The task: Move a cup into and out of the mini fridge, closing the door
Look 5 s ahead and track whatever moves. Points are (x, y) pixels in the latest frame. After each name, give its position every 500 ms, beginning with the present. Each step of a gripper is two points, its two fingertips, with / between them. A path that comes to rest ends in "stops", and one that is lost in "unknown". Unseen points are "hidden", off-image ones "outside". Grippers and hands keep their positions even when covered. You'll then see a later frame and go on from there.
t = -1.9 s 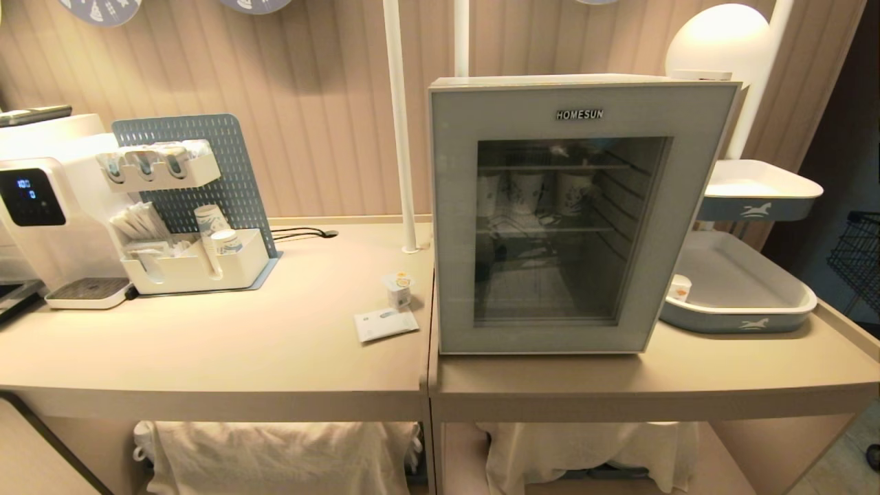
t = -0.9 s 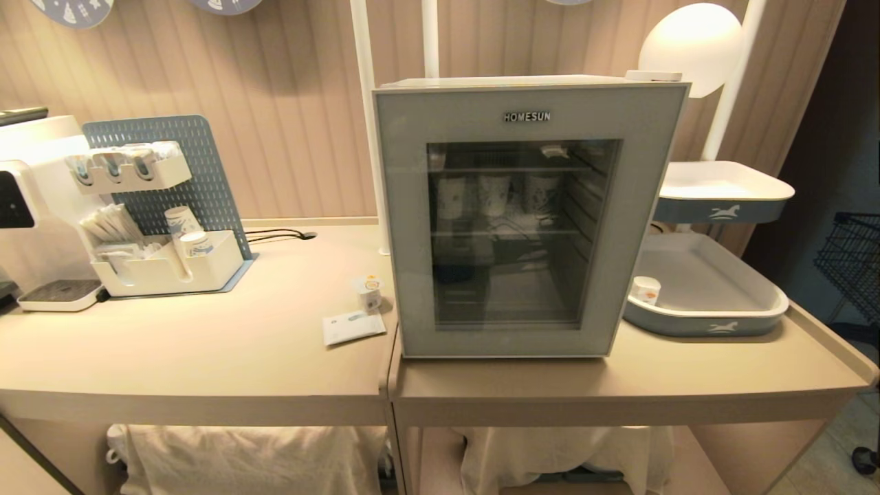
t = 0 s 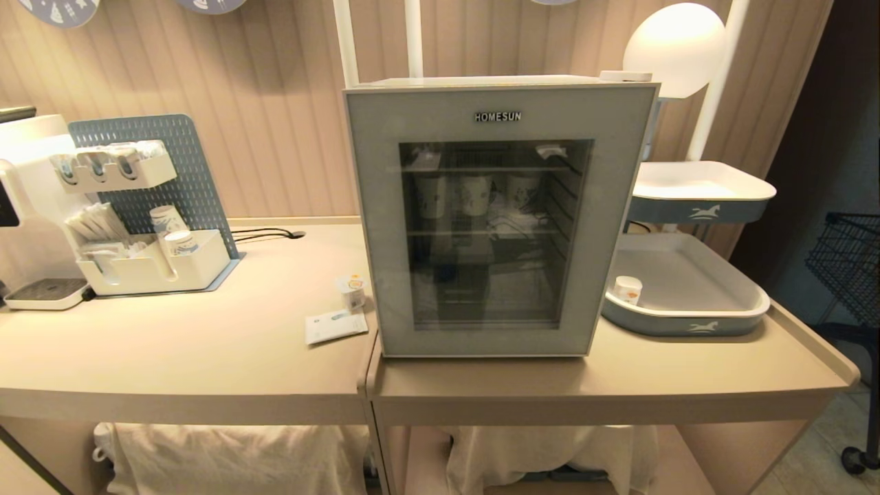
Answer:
robot's left gripper: outside outside outside (256, 161)/(258, 160) (300, 224)/(301, 221) (340, 250)/(335, 269) (350, 253)/(359, 277) (368, 249)/(387, 275) (371, 236)/(396, 259) (374, 249)/(389, 266) (376, 261)/(390, 278)

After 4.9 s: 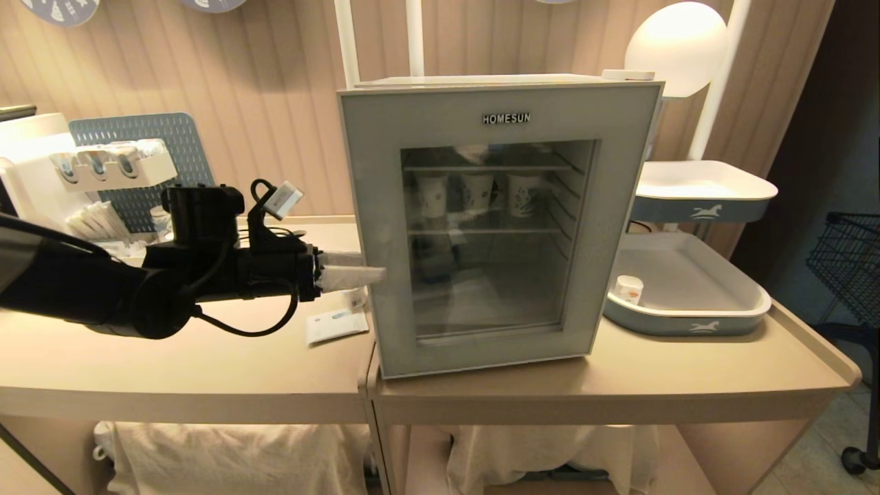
mini fridge glass door: (494, 232) (499, 251) (512, 275) (517, 285) (517, 285) (599, 287) (681, 289) (747, 289) (750, 285) stops
robot's left gripper: (377, 257)/(391, 274) (368, 292)/(376, 329) (410, 405)/outside (354, 325)/(383, 369) (355, 309)/(393, 323) (447, 342)/(450, 344) (554, 446)/(557, 450) outside (325, 241)/(328, 241) outside outside

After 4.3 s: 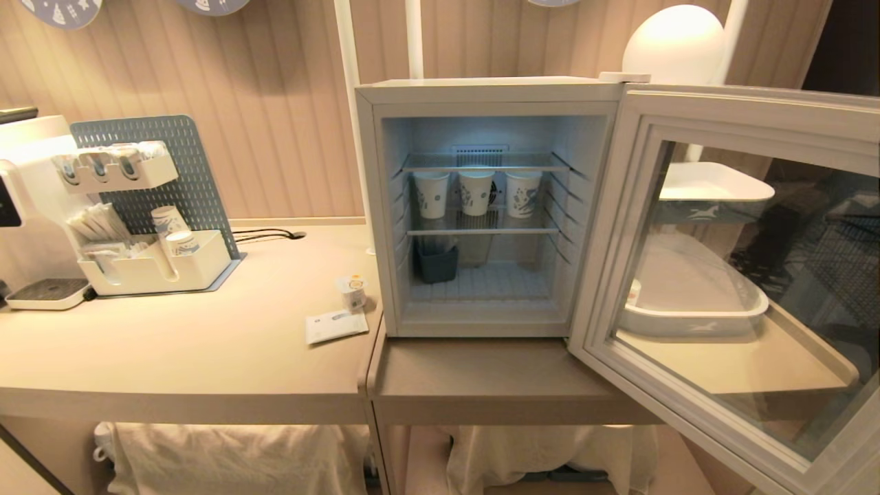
mini fridge glass door: (752, 282) (752, 282) (752, 282) (758, 281) (785, 275) (799, 271) (815, 268) (838, 264) (860, 260) (876, 264) (879, 270)
small white sealed cup: (352, 293) (352, 293) (352, 293) (359, 293) (390, 292) (406, 291) (432, 289) (468, 288) (504, 288) (546, 286) (582, 285)

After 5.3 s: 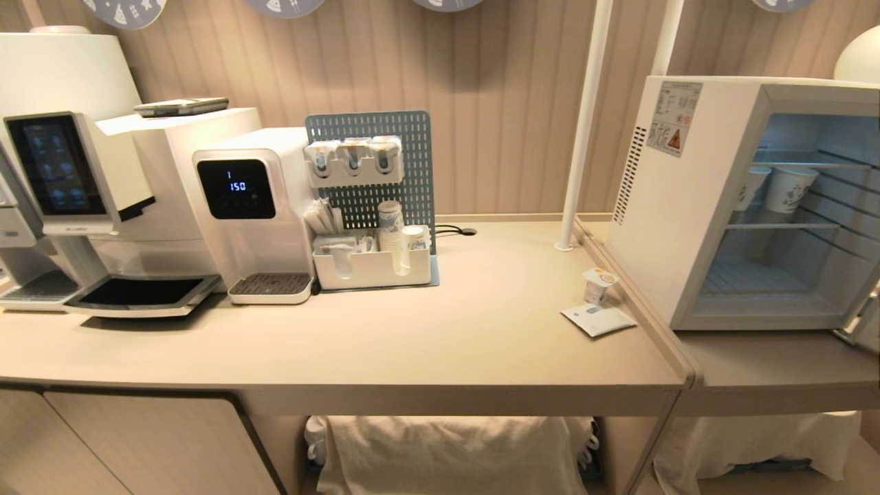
small white sealed cup: (598, 286) (615, 308) (626, 322) stops
robot's right gripper: outside outside outside (856, 435)/(858, 435) (708, 434)/(709, 434) (647, 362)/(649, 362) (649, 358)/(651, 358) (640, 356)/(641, 356) (624, 348)/(642, 347) (613, 333)/(653, 330) (608, 326)/(656, 323)

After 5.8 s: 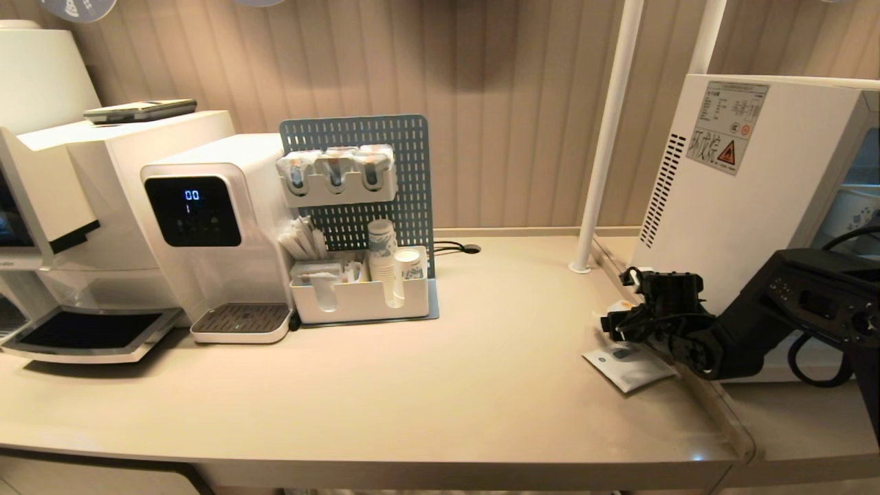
small white sealed cup: (626, 322) (627, 318) (647, 306) hidden hidden hidden hidden hidden hidden hidden hidden
robot's right gripper: (600, 325)/(648, 321) (614, 325)/(636, 323) (629, 314)/(652, 313) (689, 299)/(720, 299) (866, 302)/outside outside outside outside outside stops

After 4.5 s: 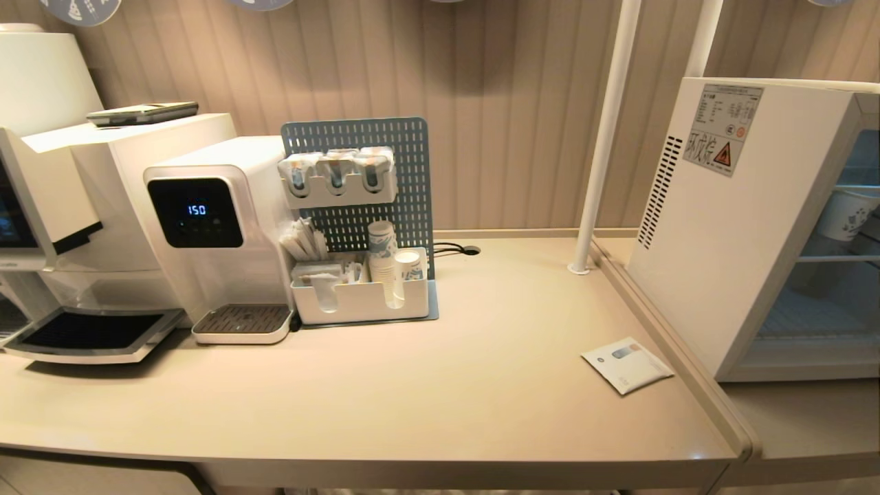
robot's right gripper: outside outside outside outside outside outside outside outside outside outside (716, 379)/(746, 378)

